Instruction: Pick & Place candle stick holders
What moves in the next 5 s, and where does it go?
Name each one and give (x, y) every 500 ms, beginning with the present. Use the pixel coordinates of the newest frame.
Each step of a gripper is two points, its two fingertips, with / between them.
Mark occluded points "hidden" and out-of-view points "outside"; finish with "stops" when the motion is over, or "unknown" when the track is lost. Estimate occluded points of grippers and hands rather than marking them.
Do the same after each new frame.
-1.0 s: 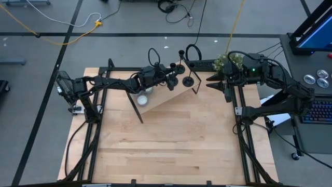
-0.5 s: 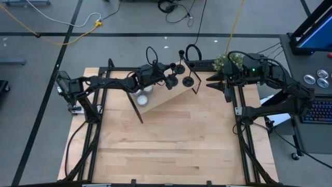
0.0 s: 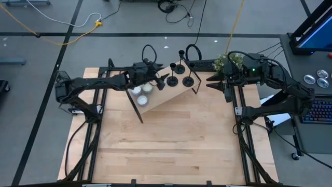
robot's left gripper: (165, 64)/(171, 72) (143, 69)/(149, 77) (134, 83)/(137, 93) (133, 88)/(134, 99) (131, 98)/(132, 108) (123, 97)/(123, 107) (124, 101)/(123, 111) (126, 102)/(125, 113) (129, 104)/(128, 114) (131, 106)/(130, 117) (132, 108)/(130, 119)
robot's right gripper: (206, 85)/(207, 80) (209, 87)/(209, 82) (208, 86)/(208, 81) (210, 89)/(210, 85) (213, 96)/(213, 92) (222, 97)/(222, 93) (220, 101)/(220, 97) (214, 98)/(215, 95) (210, 100)/(211, 98) (210, 100)/(211, 98) (209, 104)/(210, 101)

